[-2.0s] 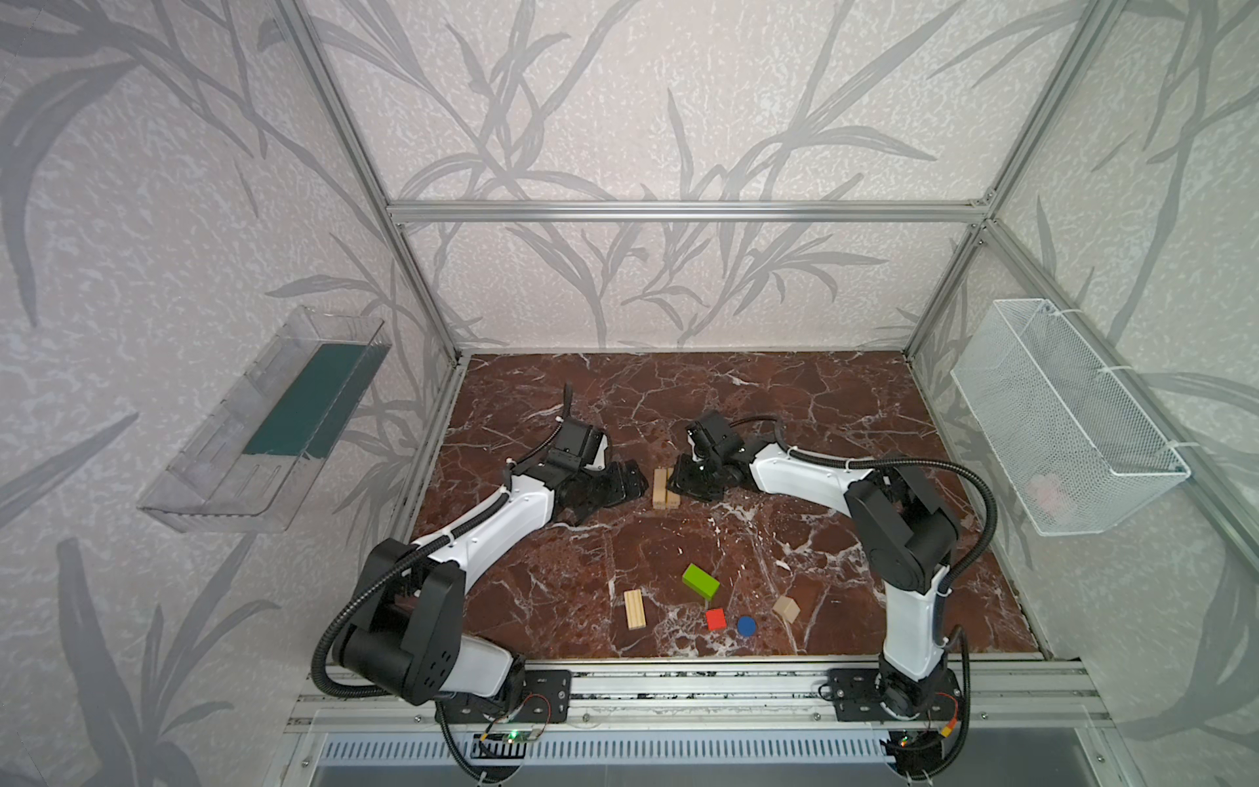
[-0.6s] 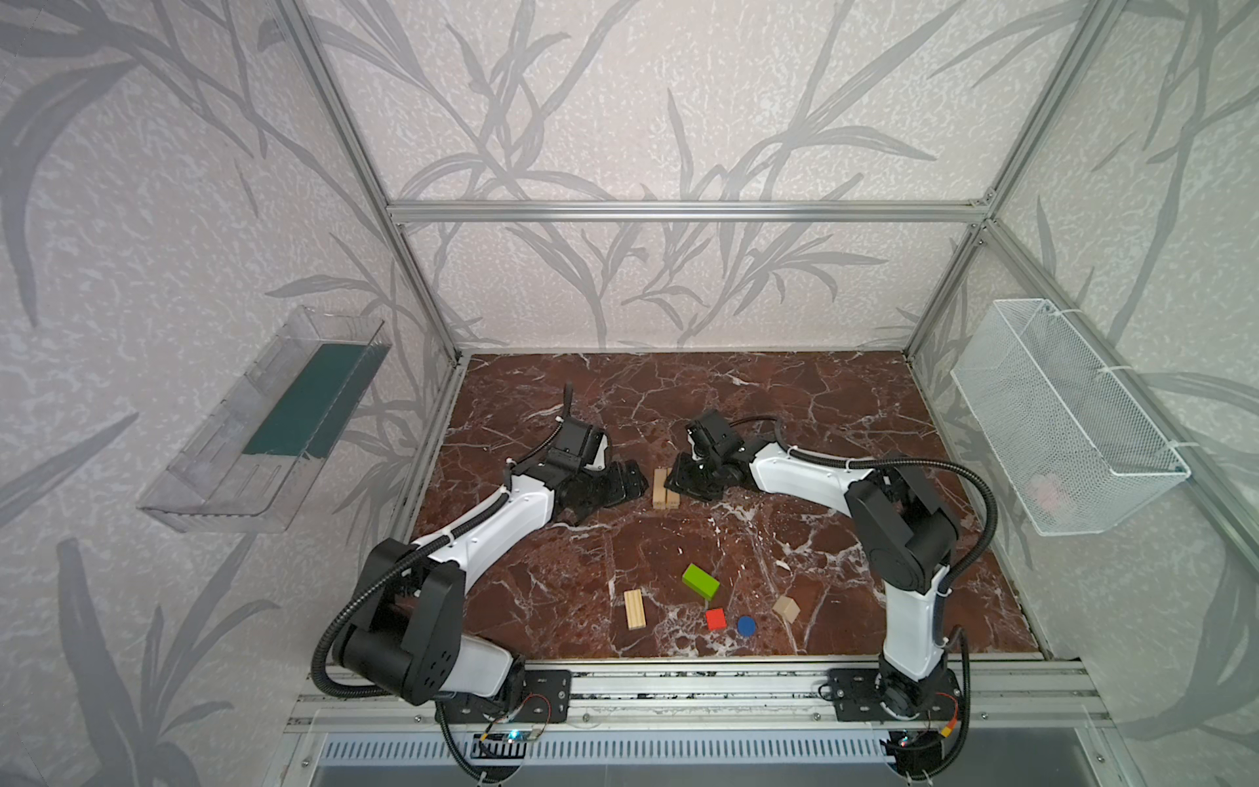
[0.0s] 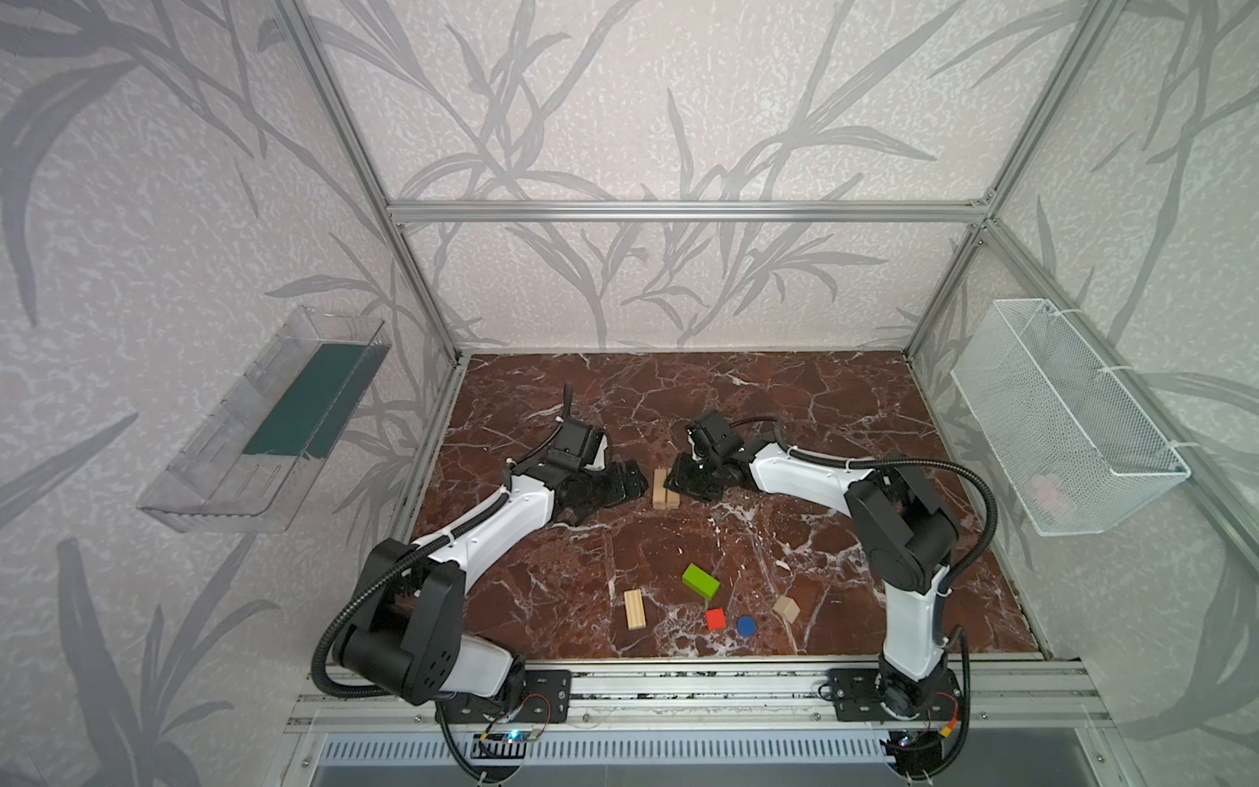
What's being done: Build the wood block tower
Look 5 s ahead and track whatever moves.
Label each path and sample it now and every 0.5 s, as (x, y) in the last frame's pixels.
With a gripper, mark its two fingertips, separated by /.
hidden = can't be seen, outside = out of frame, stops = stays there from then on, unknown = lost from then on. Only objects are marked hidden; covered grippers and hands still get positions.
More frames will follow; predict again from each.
green rectangular block: (700, 580) (700, 580) (700, 580) (700, 580) (700, 580) (700, 580) (701, 582) (702, 584) (701, 576) (679, 519) (669, 484)
robot's left gripper: (607, 501)/(647, 485) (605, 503)/(645, 487) (613, 516)/(653, 500) (650, 575)/(691, 554) (688, 588)/(723, 571) (697, 585)/(725, 573) (695, 586)/(716, 579) (698, 585)/(714, 580) (697, 578)/(710, 576) (675, 515)/(688, 514) (663, 482)/(676, 482)
robot's right gripper: (664, 483)/(680, 489) (663, 479)/(680, 486) (680, 483)/(700, 490) (724, 520)/(752, 522) (744, 529)/(773, 533) (753, 519)/(780, 527) (754, 518)/(780, 528) (754, 518)/(779, 527) (756, 516)/(782, 526) (747, 519)/(774, 526) (733, 508)/(760, 514)

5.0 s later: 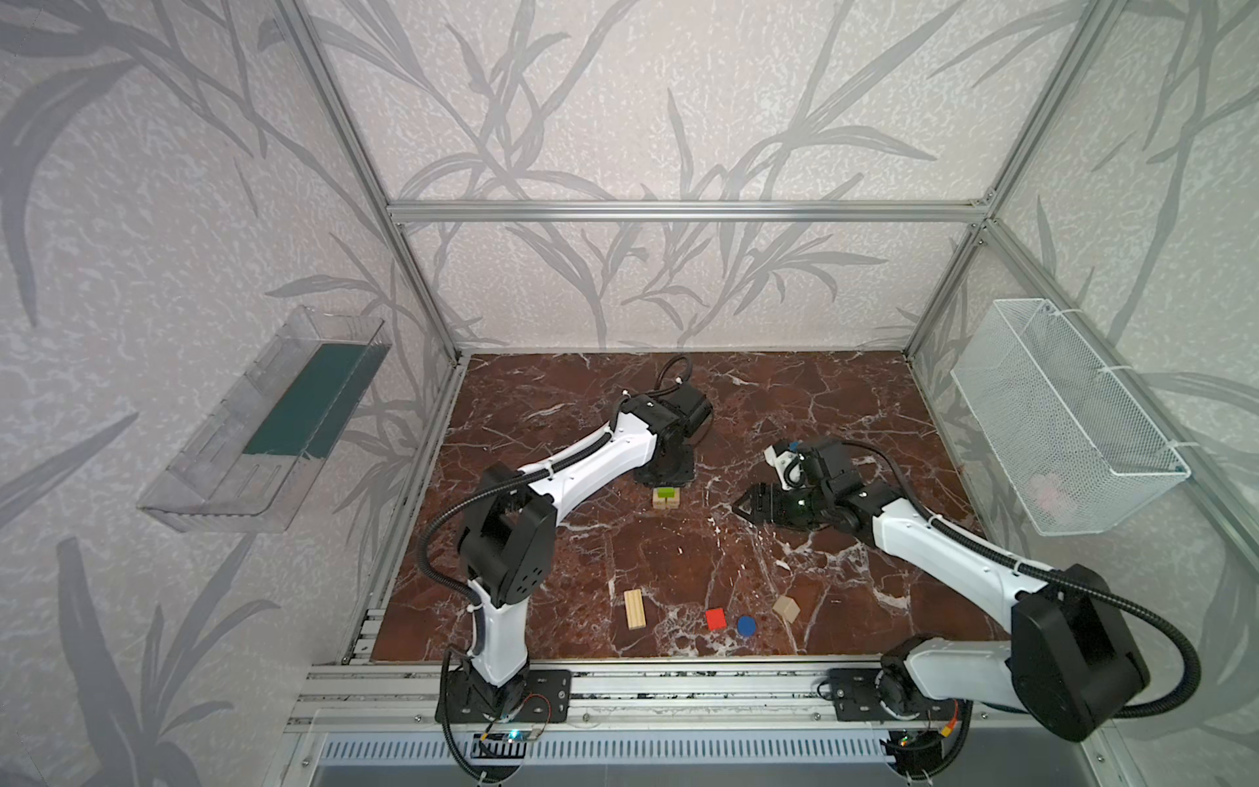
robot's left gripper: (663, 482)/(676, 482) (663, 483)/(676, 483) (666, 480)/(678, 480) (663, 482)/(674, 482) (662, 480)/(674, 480) (661, 481)/(674, 481) (656, 480)/(677, 480) (637, 481)/(665, 477) (614, 571)/(650, 562) (627, 610)/(659, 599) (624, 618)/(652, 608)
robot's right gripper: (733, 508)/(760, 514) (731, 507)/(759, 513) (731, 506)/(760, 512) (732, 508)/(761, 513) (733, 508)/(762, 514) (733, 508)/(762, 514) (733, 504)/(762, 509) (720, 510)/(751, 507) (699, 571)/(726, 551) stops

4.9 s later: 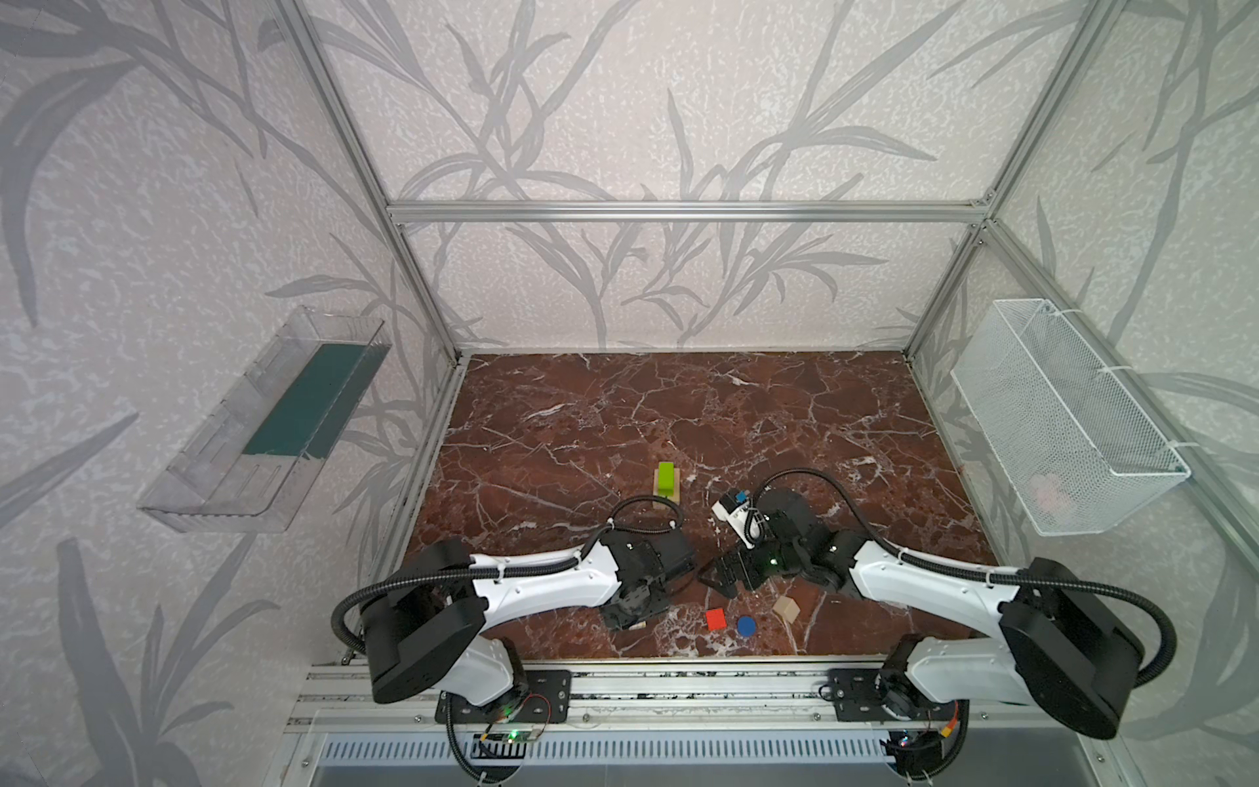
long plain wooden block: (633, 608) (633, 608) hidden hidden hidden (667, 470) stops
robot's left gripper: (624, 617)/(652, 607) (626, 618)/(647, 611) (629, 616)/(643, 613) (651, 569)/(663, 568) (652, 501)/(664, 502) (664, 477)/(675, 478) stops
robot's right gripper: (697, 577)/(727, 555) (698, 576)/(728, 554) (696, 571)/(727, 550) (719, 529)/(751, 518) (730, 518)/(762, 513) (733, 508)/(766, 507) (735, 502)/(767, 503) stops

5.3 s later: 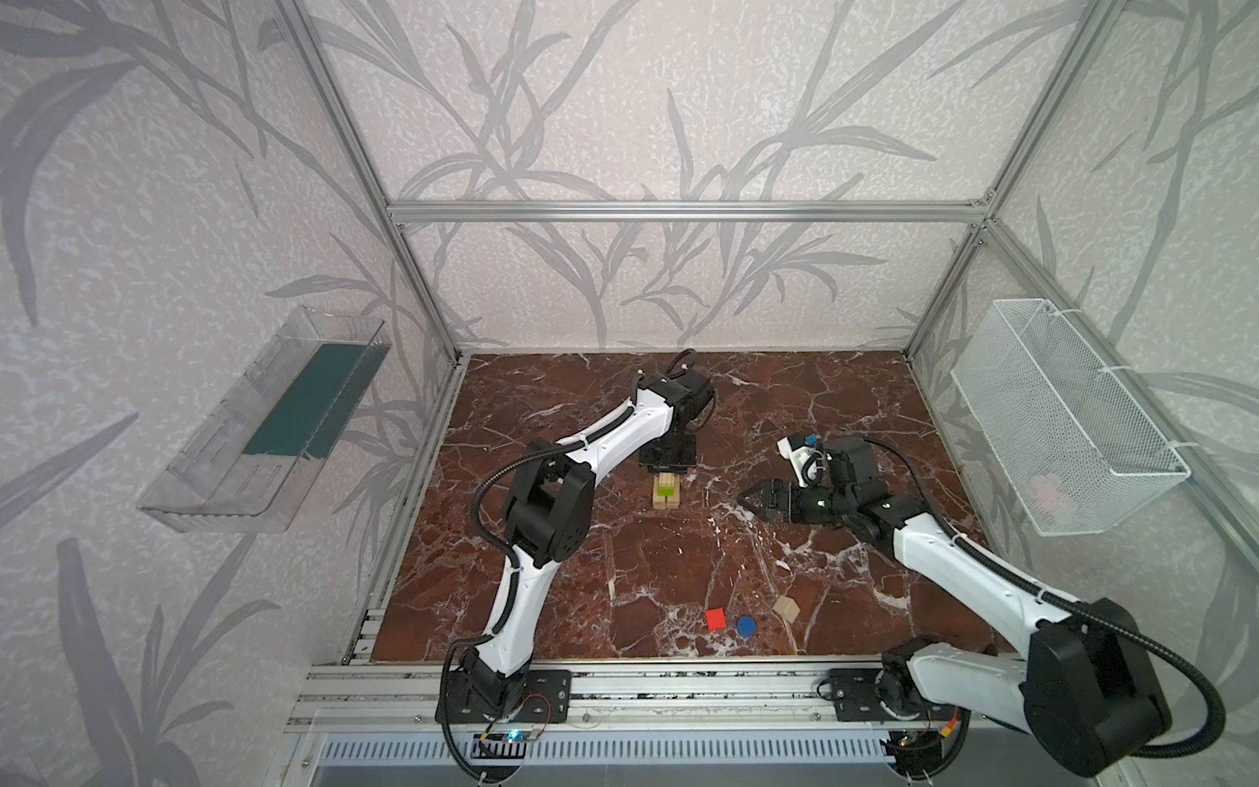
robot's left gripper: (663, 474)/(676, 475) (661, 475)/(678, 476) (662, 475)/(676, 476) (658, 475)/(680, 476) (664, 496)/(693, 496) (688, 592)/(720, 590) (704, 615)/(737, 610) (701, 625)/(729, 621) (706, 625)/(726, 622) (710, 624)/(724, 622) (691, 585)/(704, 586)
robot's right gripper: (739, 498)/(771, 501) (740, 496)/(771, 500) (740, 495)/(771, 499) (740, 495)/(771, 500) (748, 520)/(782, 525) (759, 556)/(794, 561) (765, 553)/(799, 560) (766, 550)/(799, 559) (766, 550)/(799, 559) (766, 549)/(799, 558) (764, 534)/(796, 542)

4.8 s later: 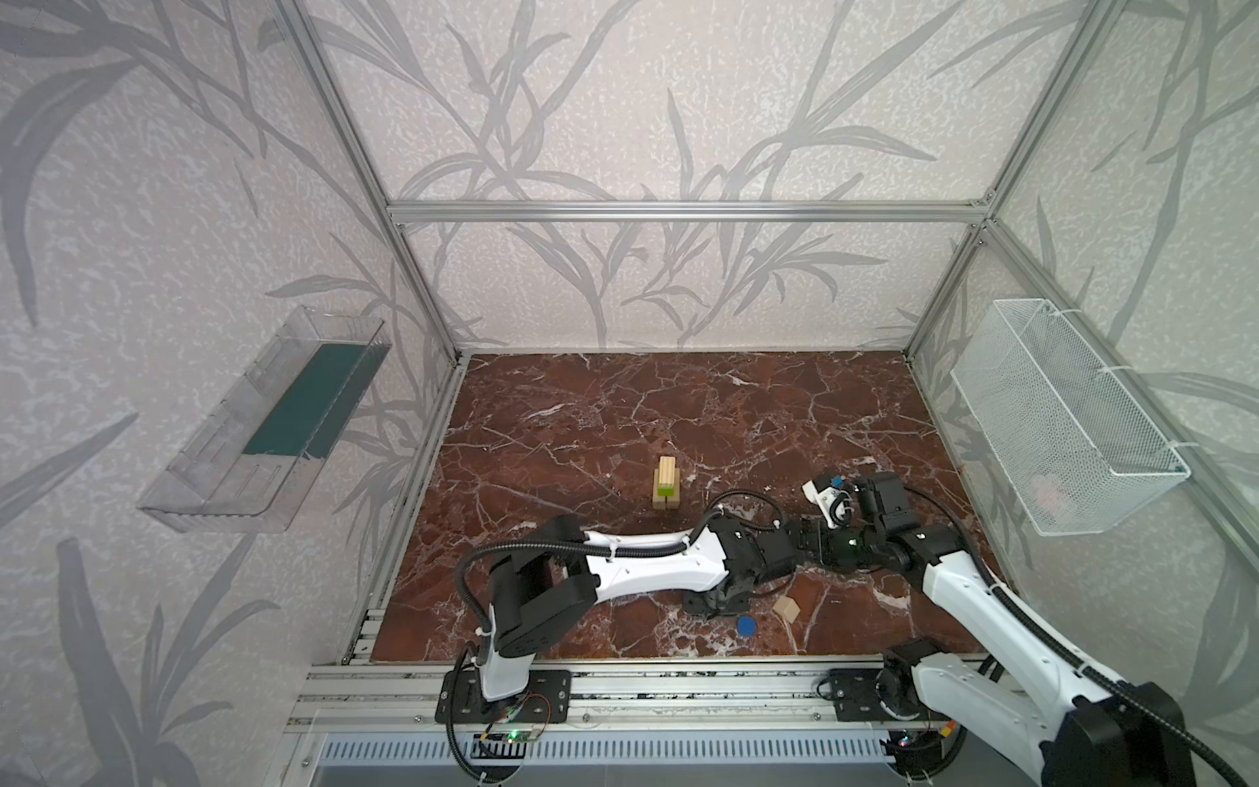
robot's left gripper: (702, 609)/(715, 608) (667, 540)/(680, 541) (656, 483)/(669, 484) (669, 468)/(680, 469) (665, 466)/(676, 467) (665, 469)/(676, 470) (664, 469)/(676, 470) (660, 469)/(678, 471) (660, 469)/(676, 470) (659, 469)/(678, 471) (659, 461)/(683, 462)
robot's right gripper: (766, 545)/(798, 554) (753, 518)/(783, 521) (729, 503)/(754, 499) (721, 495)/(746, 489) (721, 494)/(747, 488) (722, 494)/(749, 487) (723, 495)/(750, 488) (724, 495)/(751, 488) (724, 495)/(752, 488) stops

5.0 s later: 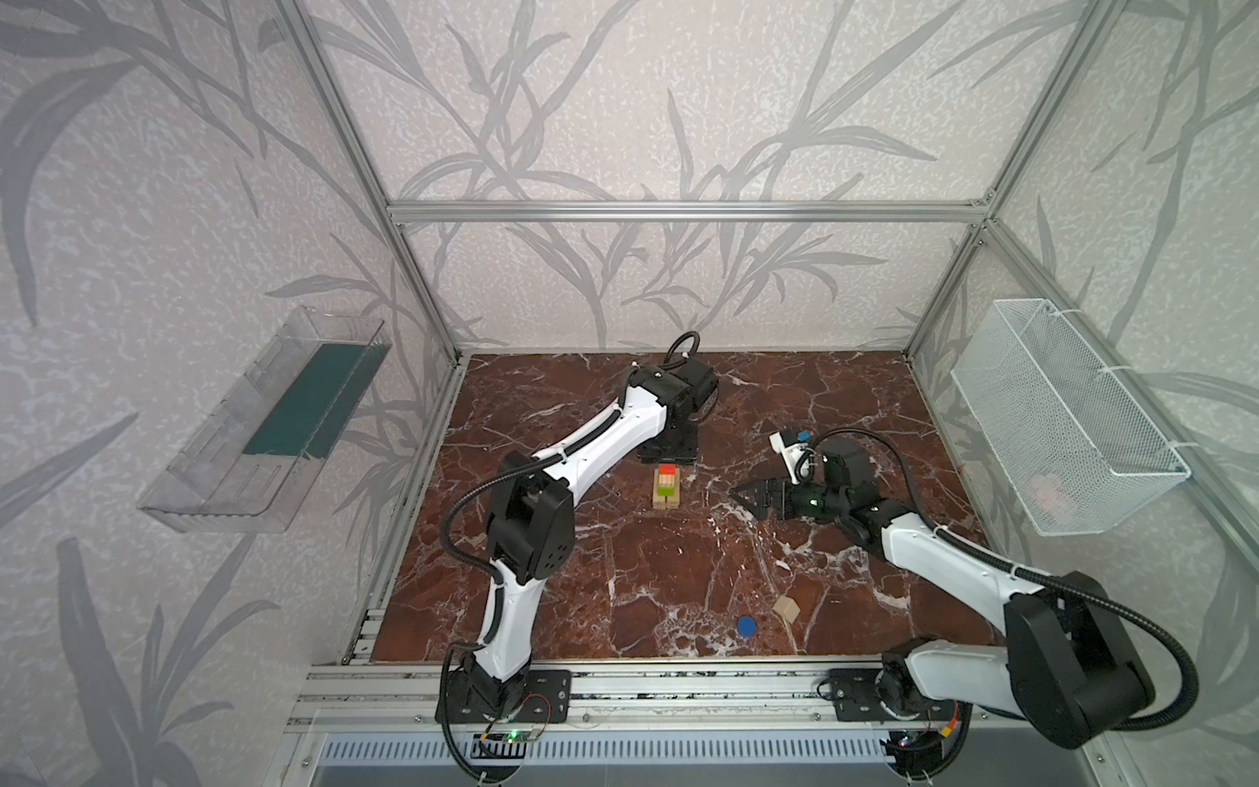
robot's left gripper: (659, 461)/(683, 462) (687, 514)/(714, 518) (714, 589)/(743, 597) (736, 626)/(767, 639) (730, 627)/(759, 641) (734, 620)/(755, 629) (732, 621)/(749, 627) (731, 619)/(744, 624) (701, 568)/(714, 570) (657, 494)/(669, 493) (657, 466)/(669, 465)
robot's right gripper: (732, 492)/(761, 488) (754, 515)/(788, 519) (774, 549)/(812, 560) (789, 549)/(827, 569) (792, 544)/(827, 566) (792, 543)/(827, 565) (792, 543)/(827, 565) (790, 544)/(825, 564) (782, 530)/(813, 543) (743, 534)/(774, 531) (734, 514)/(765, 509)

